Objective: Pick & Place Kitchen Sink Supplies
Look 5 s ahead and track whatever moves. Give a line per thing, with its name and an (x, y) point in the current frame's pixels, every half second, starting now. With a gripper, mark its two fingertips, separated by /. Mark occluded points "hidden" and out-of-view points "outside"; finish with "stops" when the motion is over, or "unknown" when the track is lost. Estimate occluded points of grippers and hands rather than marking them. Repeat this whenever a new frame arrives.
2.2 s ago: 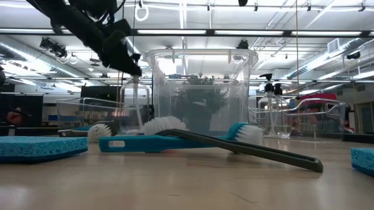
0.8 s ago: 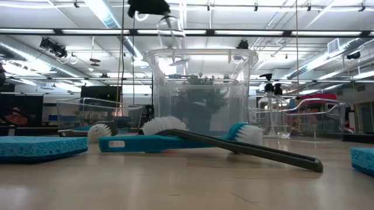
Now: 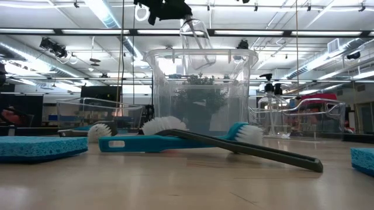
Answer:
robot's right gripper: outside outside outside outside outside/(188, 3) outside/(184, 8) outside/(183, 9) outside/(182, 10) outside/(181, 7) stops

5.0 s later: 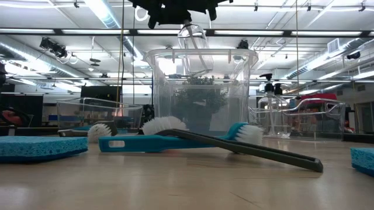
clear soap dispenser bottle: (195, 46) (198, 41) (201, 36) (215, 27) (245, 15) (273, 11) (299, 18) (324, 27) (328, 38) (318, 51) (308, 64)
robot's left gripper: (186, 21)/(190, 16) (185, 23)/(191, 14) (176, 22)/(181, 12) (163, 7)/outside (159, 3)/outside (156, 0)/outside stops
robot's right gripper: (178, 1)/(180, 5) (178, 1)/(180, 5) outside/(183, 1) outside outside outside outside outside (301, 5)/(302, 7) (291, 21)/(293, 23) (287, 27)/(290, 29)

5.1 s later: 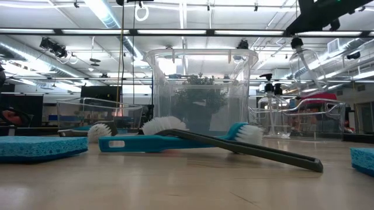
clear soap dispenser bottle: (306, 67) (305, 72) (304, 73) (302, 80) (299, 90) (302, 102) (304, 111) stops
robot's right gripper: (286, 30)/(289, 31) (287, 35)/(291, 36) (286, 37)/(289, 37) (287, 43)/(291, 43) (289, 49)/(293, 51) (293, 61)/(298, 62) (295, 72)/(300, 73) (297, 72)/(303, 74) (295, 72)/(305, 74) (292, 63)/(306, 67) (293, 37)/(308, 39)

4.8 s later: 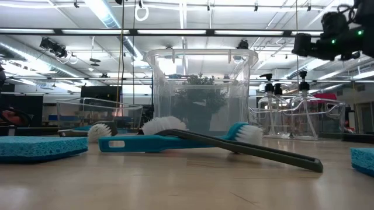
robot's left gripper: outside outside outside (132, 1)/outside (105, 40)/(88, 28) (104, 64)/(85, 55) (100, 86)/(79, 79) (90, 112)/(66, 109) (96, 125)/(71, 128) (94, 133)/(68, 138) (87, 136)/(70, 138)
robot's right gripper: (291, 51)/(306, 53) (289, 19)/(301, 22) outside/(289, 1) outside outside/(268, 2) stops

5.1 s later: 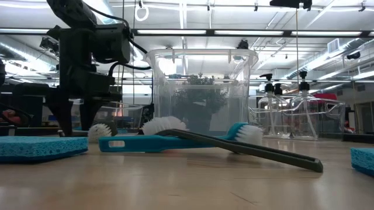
gray dish brush: (92, 132) (91, 132) (90, 124) (90, 107) (100, 70) (131, 36) (169, 12) (192, 15) (204, 40) (206, 79) (207, 117)
robot's left gripper: (86, 136)/(70, 138) (82, 137)/(75, 138) (81, 136)/(77, 137) (82, 111)/(79, 111) (91, 77)/(89, 76) (132, 32)/(130, 31) (175, 6)/(173, 6) (198, 12)/(196, 13) (205, 45)/(203, 46) (205, 66)/(202, 68) (207, 65)/(202, 68)

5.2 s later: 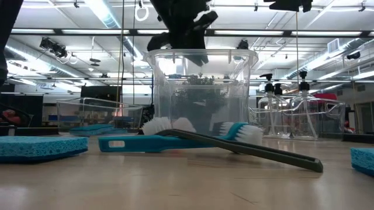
robot's left gripper: (206, 62)/(201, 65) (201, 29)/(197, 31) (173, 13)/(168, 12) (130, 0)/outside outside (83, 20)/(73, 13) (63, 46)/(52, 38) (9, 79)/outside (35, 90)/outside (51, 112)/(6, 96) (40, 149)/outside

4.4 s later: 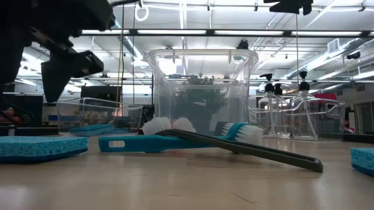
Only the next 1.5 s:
blue sponge: (40, 149) (36, 150) (33, 151) (30, 151)
robot's left gripper: (52, 102)/(8, 83) (42, 148)/outside (23, 148)/(0, 146) outside

